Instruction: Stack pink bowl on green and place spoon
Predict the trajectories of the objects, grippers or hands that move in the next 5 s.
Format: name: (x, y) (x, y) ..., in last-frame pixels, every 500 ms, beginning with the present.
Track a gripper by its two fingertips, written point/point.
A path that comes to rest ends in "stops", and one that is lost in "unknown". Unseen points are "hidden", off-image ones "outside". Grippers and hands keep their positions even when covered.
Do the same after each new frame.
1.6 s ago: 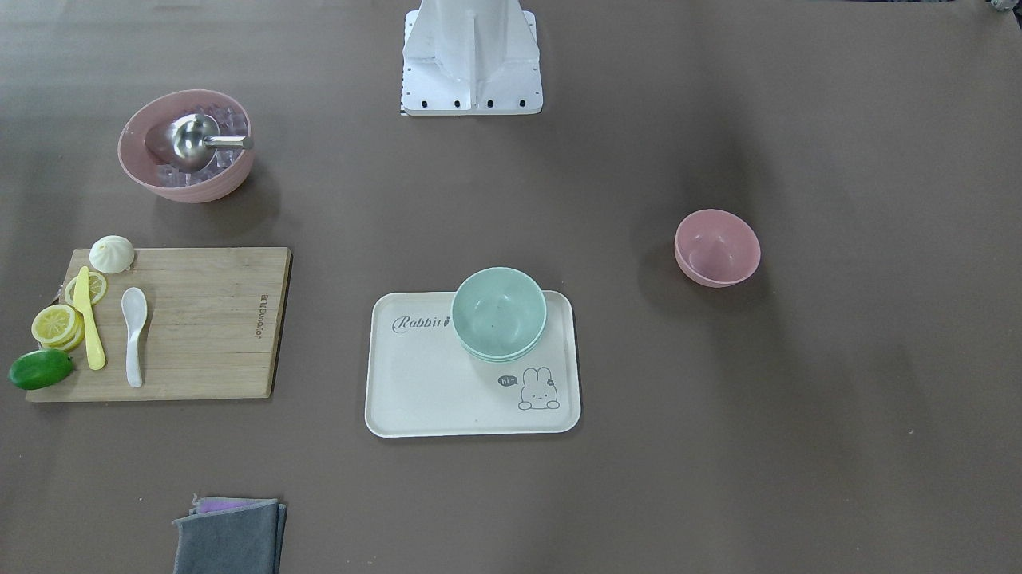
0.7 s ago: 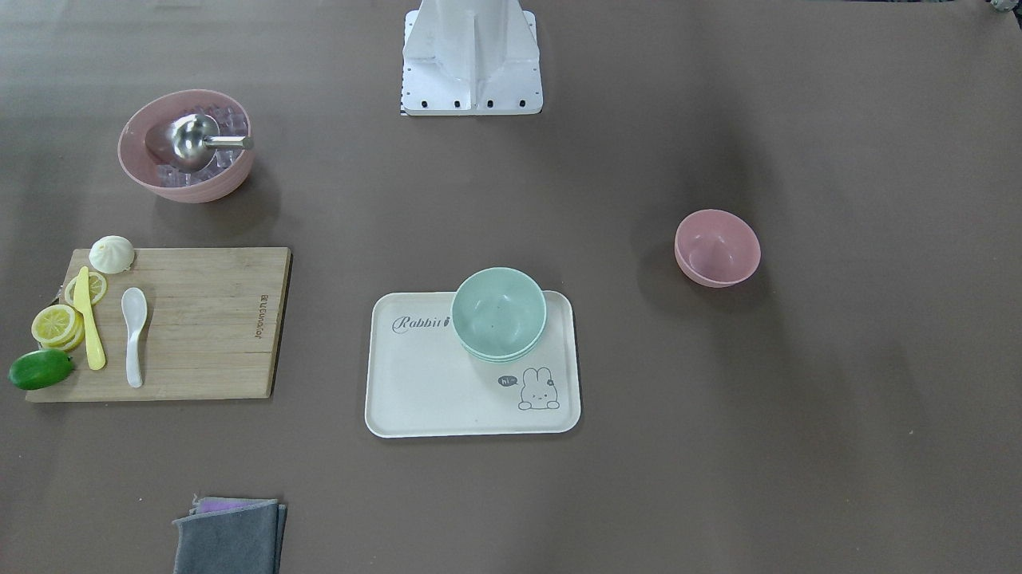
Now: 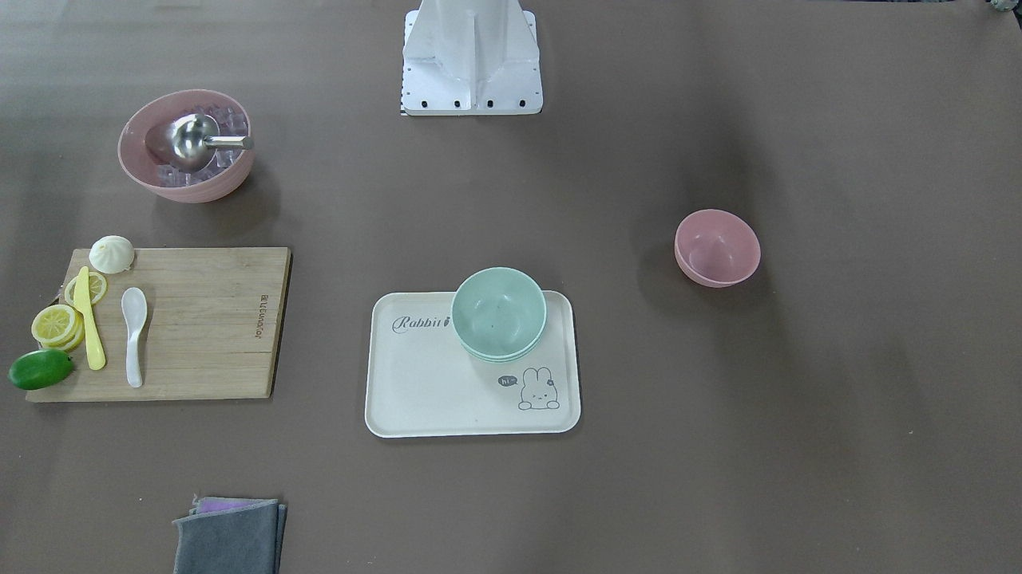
robot's left gripper: outside outside outside outside outside (946, 245)/(901, 230) (858, 273)/(809, 263) (801, 268)/(754, 262) (783, 256)/(745, 251) (762, 254)/(750, 252) (756, 254)/(748, 252)

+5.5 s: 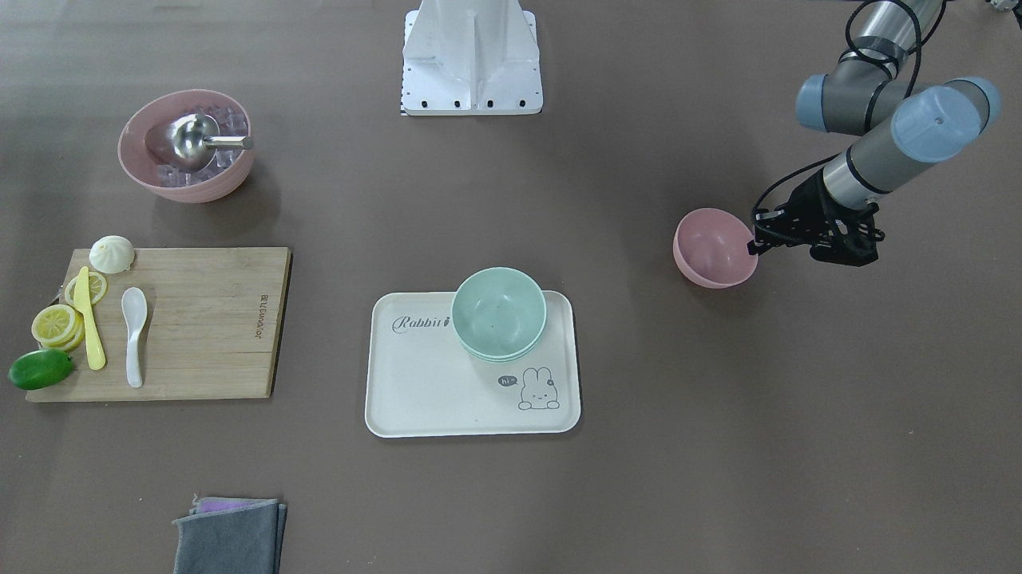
small pink bowl: (715, 247) (702, 243) (688, 239) (671, 237) (640, 242) (636, 245) (636, 248) (636, 251) (627, 257) (602, 266) (577, 274)
robot's left gripper: (751, 253)/(747, 252) (735, 235)/(733, 235) (728, 227)/(726, 226) (708, 241)/(706, 240) (686, 244)/(684, 243) (682, 246)/(680, 246) (680, 249)/(678, 249) (681, 252)/(679, 252) (682, 255)/(680, 255) (683, 256)/(681, 256) (649, 268)/(646, 268)
robot's right gripper: outside outside (18, 246)/outside (131, 294)/(59, 303) (157, 324)/(91, 336) (171, 336)/(113, 348) (172, 344)/(121, 356) (159, 347)/(126, 355) (154, 347)/(122, 355) (138, 353)/(127, 355) (118, 356)/(107, 358)

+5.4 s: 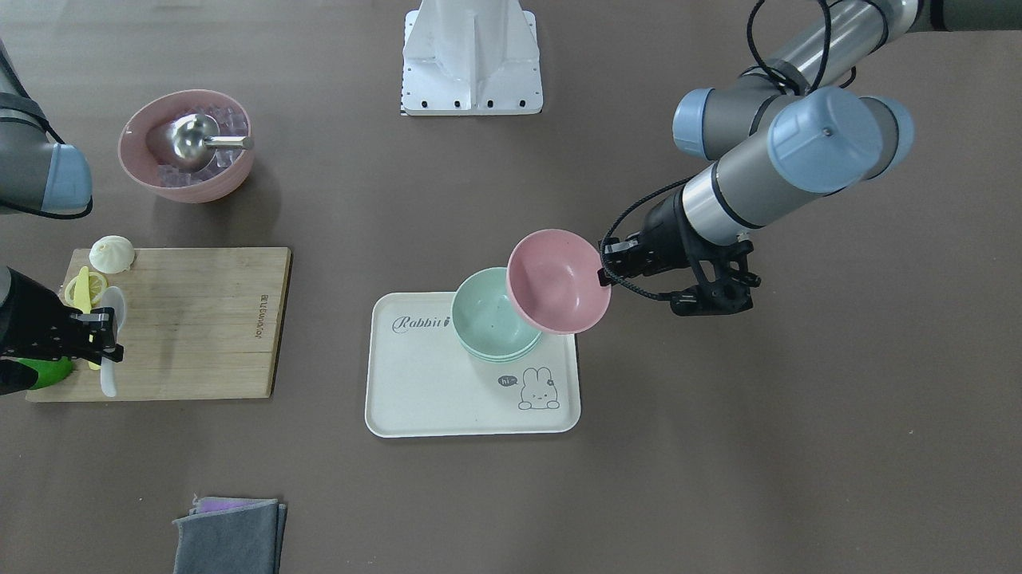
small pink bowl: (559, 281) (525, 284) (500, 291) (497, 303) stops
white spoon: (110, 333) (112, 333) (112, 333) (110, 332) (111, 331) (112, 331) (124, 327) (253, 296) (375, 270) (435, 285) (469, 295)
robot's left gripper: (605, 280)/(603, 280) (564, 286)/(562, 286) (541, 289)/(539, 289) (540, 303)/(538, 303) (541, 305)/(539, 305) (548, 305)/(532, 305) (568, 302)/(515, 298) (655, 305)/(603, 305) (789, 317)/(743, 319) (864, 317)/(817, 314) (869, 316)/(823, 313)
robot's right gripper: (120, 356)/(108, 359) (123, 356)/(111, 358) (122, 357)/(109, 360) (119, 357)/(106, 359) (118, 357)/(106, 359) (119, 356)/(106, 359) (123, 354)/(111, 356) (227, 329)/(215, 330) (382, 294)/(370, 295) (437, 302)/(425, 303) (485, 326)/(473, 326)

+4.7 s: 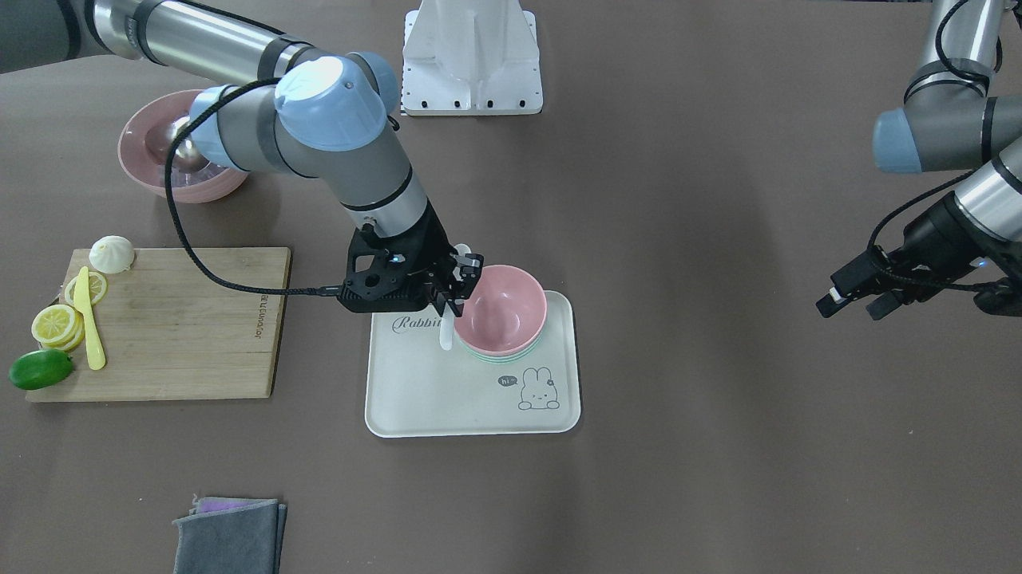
white spoon: (453, 290) (475, 298) (491, 306) (492, 316) (493, 326) stops
robot's left gripper: (867, 316)/(821, 313) (869, 316)/(823, 313) (868, 316)/(822, 313) (869, 316)/(823, 313) (1017, 321)/(972, 322) outside outside outside outside stops
robot's right gripper: (456, 314)/(445, 314) (489, 326)/(478, 327) (502, 325)/(483, 327) (522, 317)/(460, 325) (377, 299)/(306, 304) (101, 243)/(5, 245) outside outside outside stops

